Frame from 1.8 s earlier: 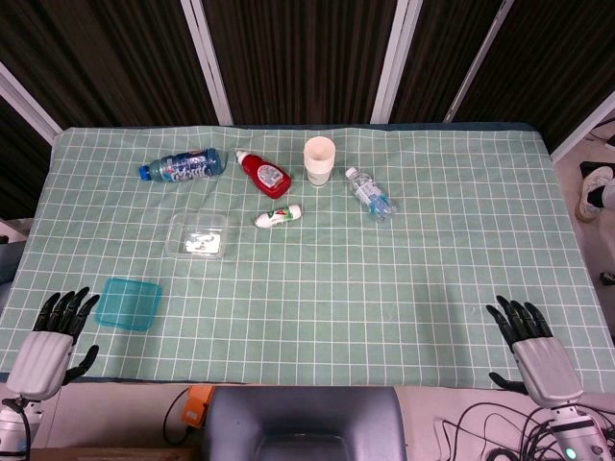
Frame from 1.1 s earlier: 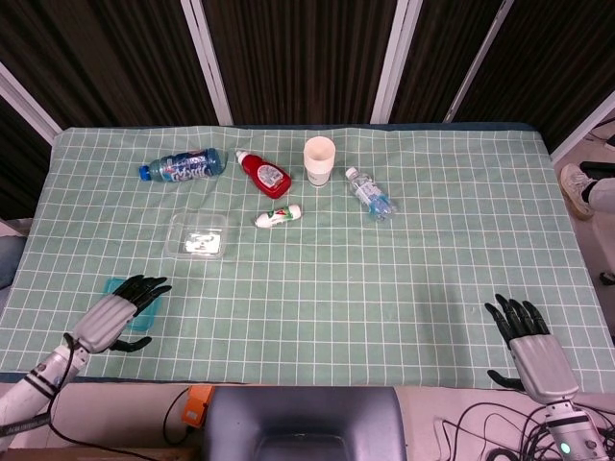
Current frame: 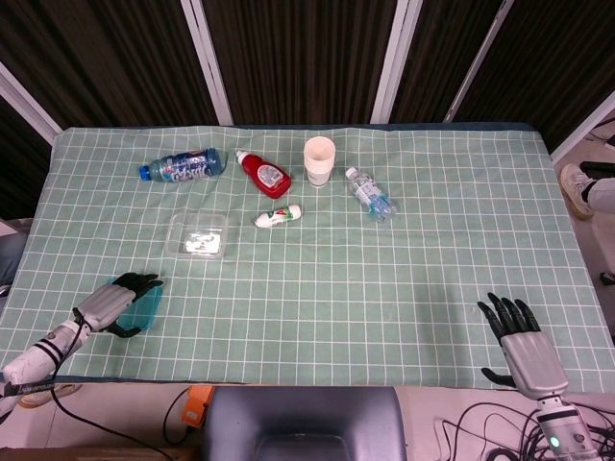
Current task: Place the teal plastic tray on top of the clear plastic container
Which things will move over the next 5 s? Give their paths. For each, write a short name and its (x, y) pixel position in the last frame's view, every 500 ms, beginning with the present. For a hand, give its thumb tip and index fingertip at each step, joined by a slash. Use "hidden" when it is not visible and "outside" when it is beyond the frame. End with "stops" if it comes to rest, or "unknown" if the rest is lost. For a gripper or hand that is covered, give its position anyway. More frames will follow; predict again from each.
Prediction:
teal plastic tray: (128, 303) (128, 303) (128, 303) (126, 296) (131, 283) (162, 245) (192, 232) (201, 231) (209, 234) (204, 235) (198, 235)
left robot hand: (140, 329)/(162, 282) (137, 329)/(159, 283) (137, 329)/(158, 281) (136, 324)/(155, 273) (141, 311)/(160, 258) (173, 272)/(191, 219) (204, 256)/(216, 206) (212, 255)/(225, 206) (219, 258)/(234, 210) (215, 259)/(229, 211) (210, 259)/(224, 212)
right robot hand: (482, 369)/(478, 303) (482, 369)/(478, 303) (481, 369)/(477, 303) (481, 369)/(477, 303) (482, 369)/(477, 303) (485, 365)/(481, 298) (488, 363)/(487, 296) stops

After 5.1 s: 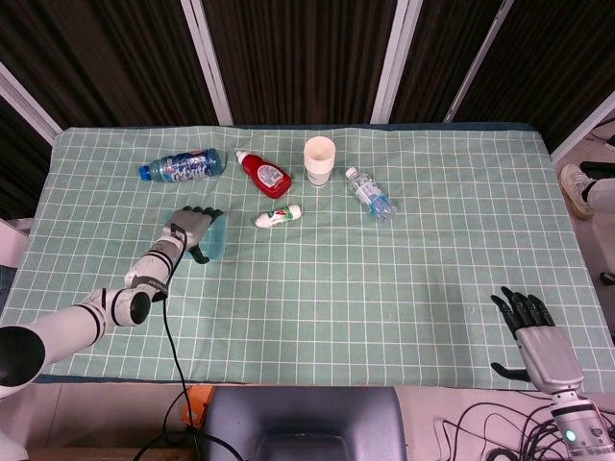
robot's left hand: (204, 247) (204, 249) (200, 250) (200, 251) (201, 251) (205, 251) (208, 245) (212, 235) (213, 234) (214, 232) (214, 229)

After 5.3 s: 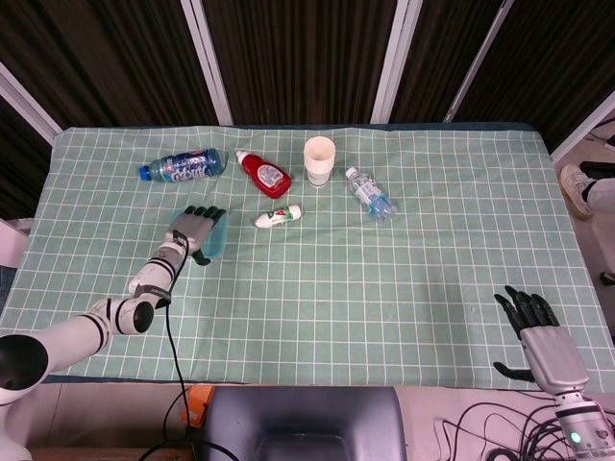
left robot hand: (209, 260)/(225, 210) (209, 260)/(224, 211) (216, 262)/(233, 212) (216, 272)/(234, 221) (216, 278)/(235, 229) (214, 279)/(232, 230) (213, 278)/(231, 229) (210, 277)/(228, 228) (206, 277)/(224, 228) (204, 277)/(224, 229) (205, 281)/(227, 233)

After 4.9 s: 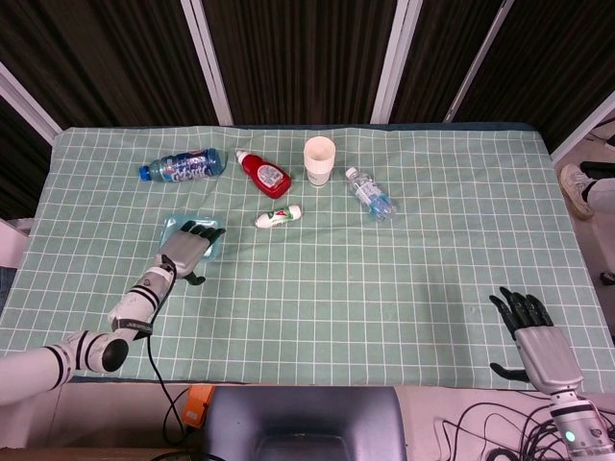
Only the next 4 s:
left robot hand: (205, 279)/(226, 230) (203, 290)/(228, 241) (198, 293)/(223, 244) (196, 295)/(222, 247) (196, 296)/(221, 248) (196, 297)/(221, 250) (196, 290)/(219, 241) (155, 303)/(168, 250) (96, 336)/(92, 282)

